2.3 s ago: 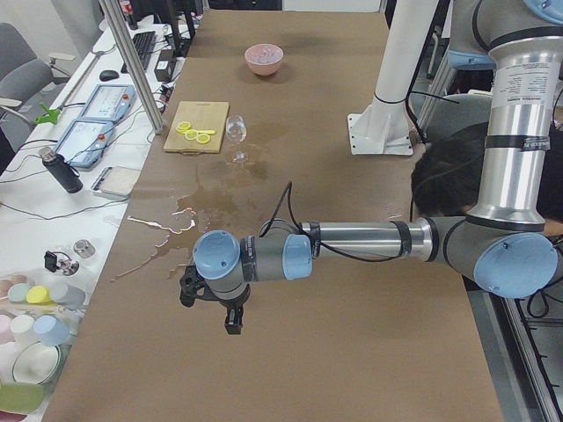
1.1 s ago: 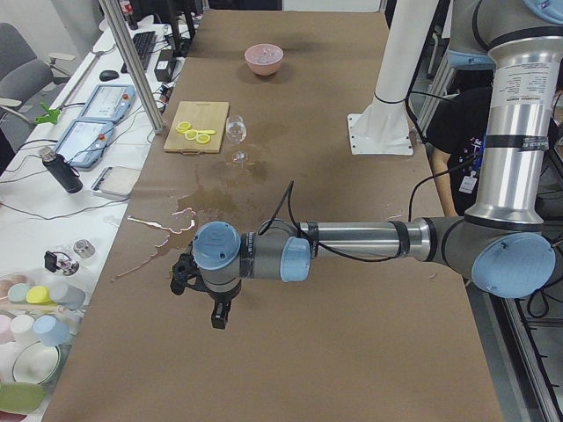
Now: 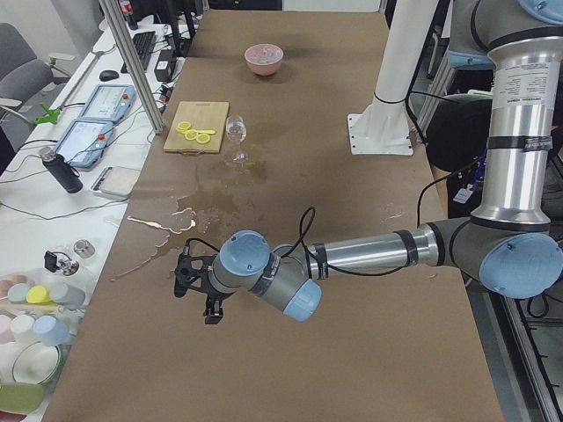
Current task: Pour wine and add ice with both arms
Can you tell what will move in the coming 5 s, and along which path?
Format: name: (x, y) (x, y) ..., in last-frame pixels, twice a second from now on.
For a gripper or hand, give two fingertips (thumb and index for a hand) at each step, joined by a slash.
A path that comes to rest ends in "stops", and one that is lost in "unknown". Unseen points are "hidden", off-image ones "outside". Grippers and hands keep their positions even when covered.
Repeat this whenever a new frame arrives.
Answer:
human hand on the right: outside outside outside outside (529, 182)/(535, 198) (514, 202)/(521, 211) (507, 208)/(516, 218) (501, 214)/(511, 225) (497, 212)/(508, 223) (495, 206)/(506, 216) (497, 201)/(504, 210)
robot's left gripper: (207, 313)/(210, 279) (216, 304)/(218, 273) (228, 297)/(229, 266) (227, 281)/(228, 253) (230, 272)/(230, 245) (233, 279)/(233, 253) (235, 280)/(235, 256) (232, 278)/(232, 254) (230, 278)/(230, 254) (230, 281)/(231, 258) (229, 280)/(229, 259)
robot's right gripper: (238, 11)/(241, 3) (236, 30)/(240, 22) (242, 48)/(245, 40) (248, 57)/(251, 49) (258, 55)/(260, 48) (259, 61)/(261, 55) (261, 67)/(263, 61) (263, 67)/(265, 63) (265, 66)/(265, 64) stops

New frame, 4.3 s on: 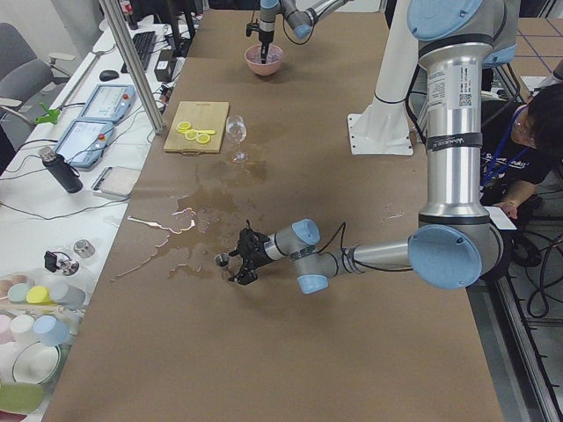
human hand on the left: outside outside (487, 204)/(490, 209) (494, 198)/(497, 206) (494, 197)/(497, 205) (494, 193)/(497, 203) (494, 190)/(497, 200) stops
human hand on the right: (494, 207)/(507, 218) (497, 203)/(505, 213) (500, 199)/(505, 208) (505, 196)/(509, 205) (507, 194)/(509, 203) (507, 192)/(509, 202) (508, 190)/(509, 200) stops
robot's left gripper: (230, 279)/(230, 256) (230, 281)/(230, 259) (227, 280)/(228, 259) (223, 280)/(223, 259) (220, 280)/(220, 258) (216, 279)/(216, 258) (217, 281)/(216, 261) (216, 278)/(216, 262) (216, 277)/(216, 264) (216, 275)/(216, 265) (215, 269)/(215, 262)

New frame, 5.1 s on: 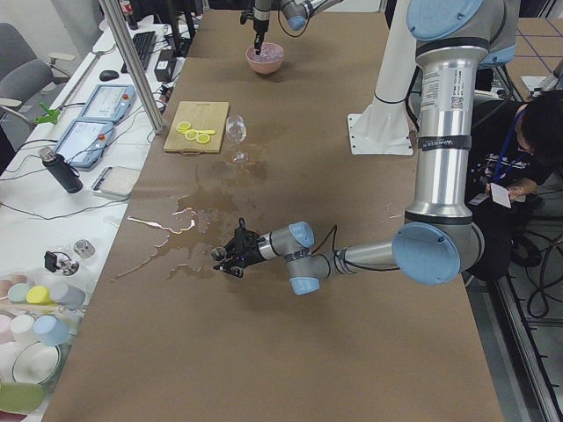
steel jigger: (220, 261) (217, 247) (214, 233) (208, 212) (200, 186) (206, 156) (217, 137) (228, 130) stops
clear ice cube: (258, 54) (249, 45) (241, 36) (238, 29) (241, 23) stops
robot's left gripper: (215, 268)/(215, 261) (213, 260)/(213, 254) (208, 242)/(209, 237) (201, 229)/(202, 224) (191, 198)/(193, 194) (195, 159)/(197, 156) (212, 141)/(214, 139) (220, 135)/(222, 133) (222, 140)/(225, 138) (222, 142)/(224, 141) (221, 137)/(223, 136)
robot's right gripper: (258, 56)/(259, 53) (247, 45)/(248, 43) (240, 37)/(241, 35) (237, 31)/(238, 30) (241, 26)/(241, 24) stops

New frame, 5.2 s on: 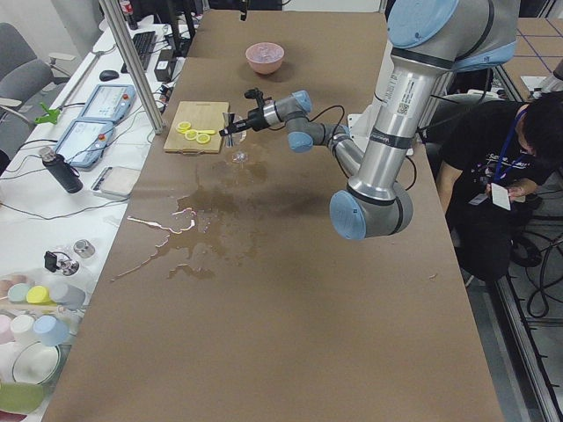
clear ice cube: (243, 20) (242, 20) (242, 20) (242, 21) (242, 21) (242, 22) (242, 27) (241, 32) (239, 39) (235, 46) (228, 55)
robot's right gripper: (243, 22)/(244, 20) (243, 22)/(243, 20) (242, 22)/(243, 20) (242, 22)/(243, 20) (242, 22)/(243, 20) (242, 25)/(243, 23) (243, 30)/(243, 28) (243, 34)/(243, 32) (241, 40)/(242, 38) (236, 48)/(236, 45) (229, 58)/(229, 55)

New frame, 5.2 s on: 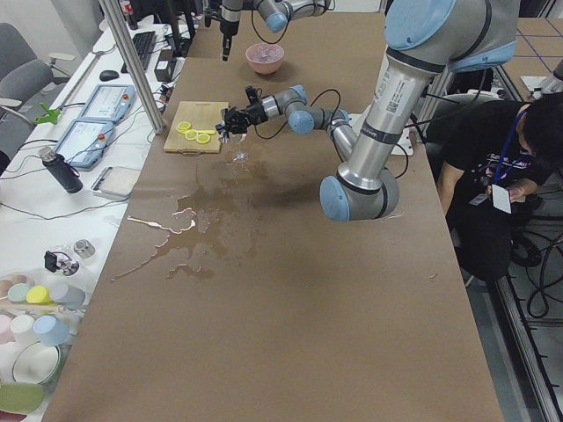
steel jigger: (225, 125) (225, 123) (225, 122) (226, 120) (228, 117) (220, 141) (211, 173) (208, 220) (204, 267) (212, 276) (218, 280)
clear ice cube: (224, 60) (224, 61) (223, 61) (223, 62) (223, 62) (225, 68) (228, 78) (233, 93) (238, 108) (237, 116) (236, 123)
robot's left gripper: (216, 130)/(218, 133) (215, 127)/(217, 130) (214, 125)/(216, 129) (215, 119)/(217, 123) (218, 120)/(219, 123) (213, 141)/(215, 142) (198, 177)/(201, 176) (178, 231)/(181, 227) (196, 276)/(198, 270) (207, 304)/(208, 297) (210, 289)/(212, 283)
robot's right gripper: (225, 62)/(225, 59) (223, 64)/(223, 61) (223, 64)/(223, 61) (223, 64)/(223, 60) (223, 63)/(223, 60) (223, 69)/(223, 65) (228, 79)/(228, 76) (237, 93)/(237, 91) (238, 110)/(238, 108) (235, 121)/(235, 118) (235, 122)/(235, 119)

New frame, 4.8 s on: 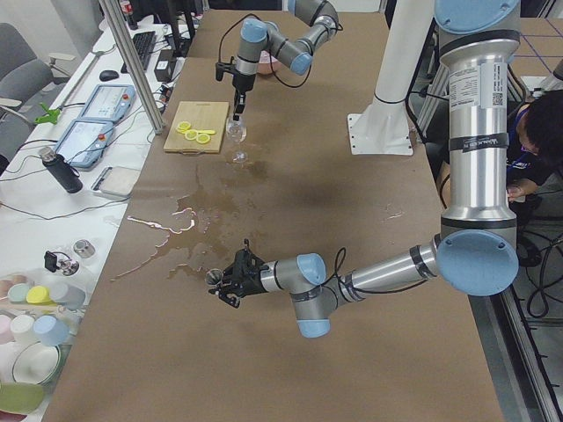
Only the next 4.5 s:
steel jigger: (216, 282) (220, 275) (223, 268) (227, 266) (231, 264) (234, 263) stops
clear ice cube: (236, 120) (236, 128) (236, 134) stops
robot's left gripper: (210, 292)/(212, 285) (213, 286)/(215, 280) (220, 277)/(221, 271) (223, 273)/(224, 268) (225, 271)/(227, 266) (224, 276)/(229, 257) (229, 280)/(236, 257) (239, 281)/(246, 257) (250, 278)/(257, 253) (250, 287)/(256, 260)
robot's right gripper: (235, 122)/(235, 119) (235, 122)/(234, 119) (230, 117)/(229, 105) (215, 88)/(215, 78) (213, 60)/(214, 51) (220, 39)/(220, 31) (222, 26)/(224, 18) (229, 17)/(230, 10) (238, 11)/(240, 4) (246, 5)/outside

